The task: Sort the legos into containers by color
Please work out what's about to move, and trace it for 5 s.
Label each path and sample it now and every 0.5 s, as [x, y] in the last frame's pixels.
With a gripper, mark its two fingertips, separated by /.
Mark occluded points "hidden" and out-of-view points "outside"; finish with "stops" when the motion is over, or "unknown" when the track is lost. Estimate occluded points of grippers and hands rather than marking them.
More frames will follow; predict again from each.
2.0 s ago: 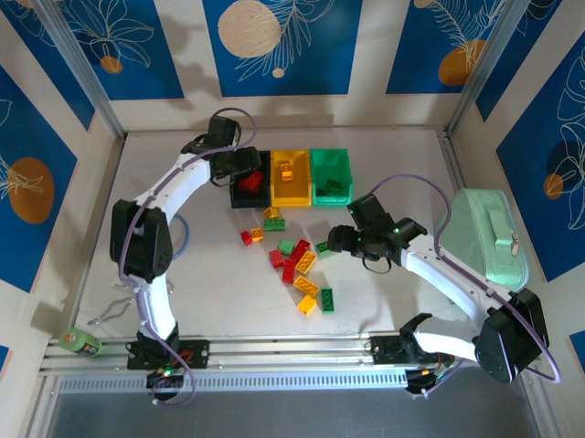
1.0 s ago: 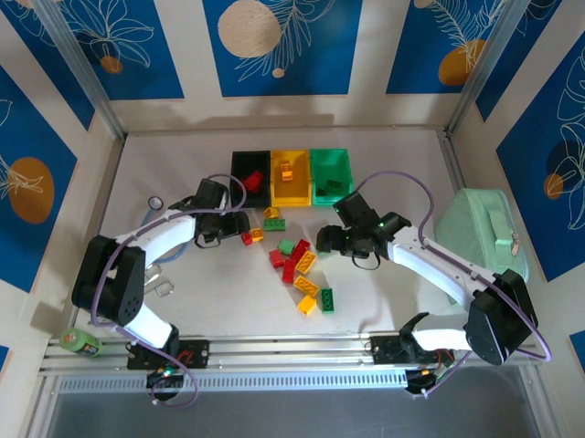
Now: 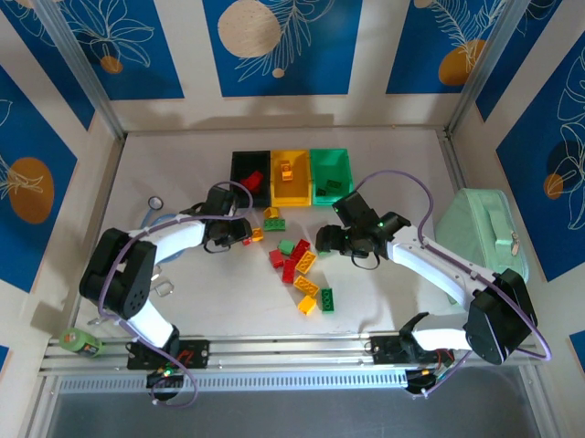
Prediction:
small red brick: [246, 238] [240, 240] [239, 235] [242, 215] [248, 191] [257, 187] [258, 193] stops
robot's left gripper: [238, 237]/[247, 234] [235, 237]/[242, 235] [234, 236]/[239, 234] [236, 217]/[242, 216] [243, 187]/[248, 185] [246, 177]/[262, 172] [236, 190]/[251, 186] [224, 220]/[240, 216] [214, 245]/[230, 241] [208, 250]/[224, 245] [208, 252]/[224, 247]
robot's right gripper: [324, 243]/[347, 246] [324, 243]/[347, 246] [324, 244]/[348, 247] [326, 244]/[349, 247] [330, 245]/[353, 249] [334, 243]/[357, 247] [331, 245]/[355, 249] [307, 243]/[331, 242] [277, 229]/[300, 225] [266, 216]/[283, 213] [267, 216]/[283, 213]

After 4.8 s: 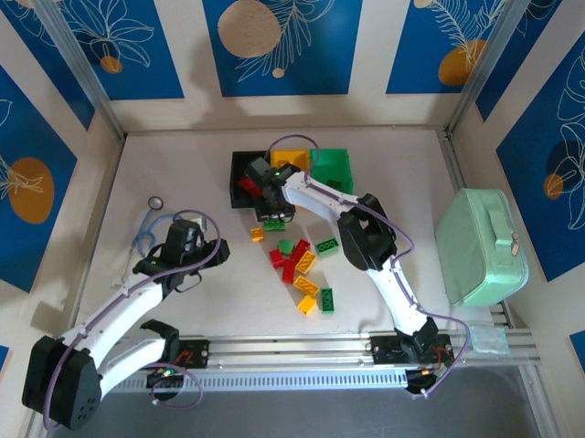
small yellow brick: [257, 235] [257, 235] [257, 235] [257, 235] [257, 235] [257, 235] [257, 235] [257, 235] [257, 235] [257, 234] [265, 206]
robot's left gripper: [208, 252]/[224, 247] [208, 252]/[223, 248] [208, 252]/[223, 248] [208, 253]/[223, 249] [208, 253]/[223, 249] [210, 254]/[226, 250] [226, 245]/[244, 240] [245, 233]/[261, 230] [250, 232]/[263, 229] [255, 234]/[261, 232] [263, 198]/[269, 197]
robot's right gripper: [267, 217]/[283, 213] [267, 217]/[283, 214] [268, 218]/[279, 216] [271, 213]/[281, 210] [288, 182]/[299, 180] [283, 178]/[305, 174] [289, 201]/[312, 197] [300, 221]/[322, 218] [299, 224]/[321, 223] [302, 224]/[323, 223] [312, 230]/[333, 230]

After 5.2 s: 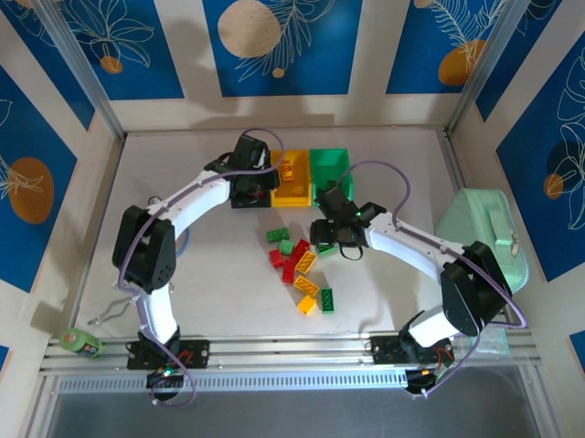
small yellow brick: [271, 188] [282, 178] [286, 182] [290, 185] [290, 185] [290, 185] [290, 185] [290, 185] [290, 185] hidden [289, 185]
robot's left gripper: [269, 184]/[275, 182] [277, 174]/[286, 173] [268, 176]/[285, 174] [252, 199]/[269, 198] [240, 222]/[256, 220] [234, 234]/[250, 232] [234, 234]/[250, 232] [234, 235]/[250, 233] [231, 237]/[247, 235] [222, 248]/[237, 246] [219, 248]/[235, 246]
robot's right gripper: [319, 236]/[341, 236] [324, 241]/[346, 242] [323, 241]/[345, 242] [306, 263]/[327, 260] [294, 289]/[314, 279] [298, 305]/[318, 294] [297, 310]/[316, 301] [297, 310]/[312, 303] [280, 269]/[295, 263] [281, 200]/[296, 197] [281, 178]/[295, 177]

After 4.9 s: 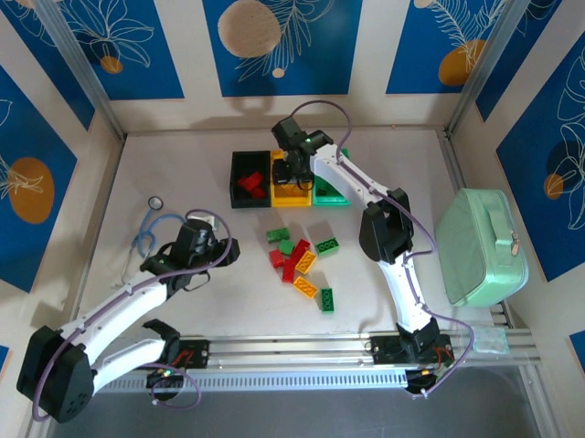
square red brick: [276, 258] [276, 258] [276, 258] [276, 258] [276, 258] [276, 258] [272, 258] [267, 246] [254, 212] [251, 190] [248, 190]
robot's left gripper: [219, 248]/[235, 246] [218, 248]/[234, 246] [227, 254]/[245, 253] [249, 254]/[268, 254] [265, 255]/[284, 255] [269, 256]/[285, 256] [268, 255]/[278, 255] [263, 244]/[273, 245] [246, 202]/[257, 201] [244, 184]/[254, 182] [235, 179]/[254, 176]
robot's right gripper: [281, 181]/[295, 179] [275, 186]/[295, 184] [282, 189]/[304, 187] [295, 214]/[317, 213] [311, 235]/[332, 234] [317, 235]/[338, 236] [317, 238]/[338, 239] [319, 240]/[339, 242] [322, 246]/[343, 248] stops

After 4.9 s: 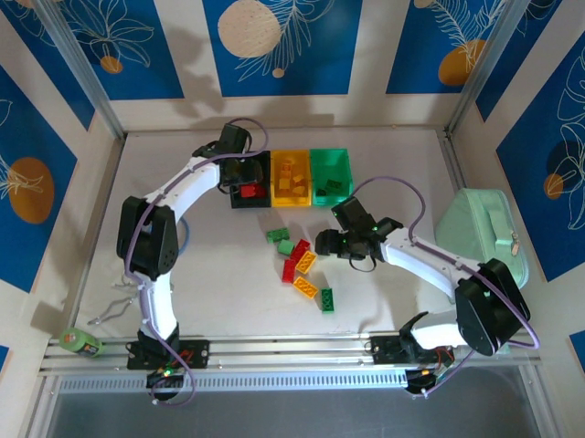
long green brick: [277, 235] [277, 235] hidden hidden hidden [277, 235] [278, 235] [287, 228] [304, 209] [321, 191] [327, 172]
robot's left gripper: [236, 179]/[254, 176] [227, 187]/[246, 184] [217, 210]/[237, 207] [208, 225]/[228, 221] [204, 234]/[223, 229] [199, 238]/[220, 232] [199, 240]/[220, 235] [200, 239]/[220, 234] [203, 238]/[223, 233] [209, 241]/[230, 238] [212, 238]/[233, 236]
robot's right gripper: [322, 247]/[343, 249] [313, 251]/[335, 250] [289, 263]/[310, 258] [278, 271]/[298, 265] [271, 241]/[294, 236] [265, 232]/[290, 226] [270, 239]/[292, 233] [272, 236]/[289, 231] [293, 196]/[312, 195] [320, 186]/[339, 187] [322, 166]/[341, 168]

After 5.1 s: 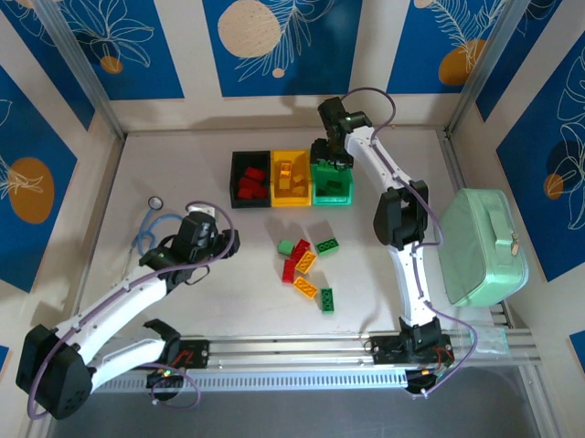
light green brick: [286, 247] [286, 247] [286, 247] hidden hidden hidden hidden hidden hidden [334, 178] [334, 181]
robot's left gripper: [212, 237]/[233, 236] [214, 237]/[236, 236] [237, 244]/[259, 247] [267, 242]/[287, 246] [277, 240]/[295, 243] [278, 244]/[295, 248] [282, 238]/[293, 241] [307, 196]/[319, 200] [325, 173]/[336, 176] [328, 165]/[341, 167] [322, 159]/[342, 161]
robot's right gripper: [319, 162]/[341, 164] [313, 172]/[338, 172] [315, 188]/[340, 188] [322, 209]/[348, 211] [329, 223]/[354, 225] [332, 225]/[357, 228] [336, 231]/[361, 235] [345, 243]/[370, 249] [347, 247]/[372, 253] stops

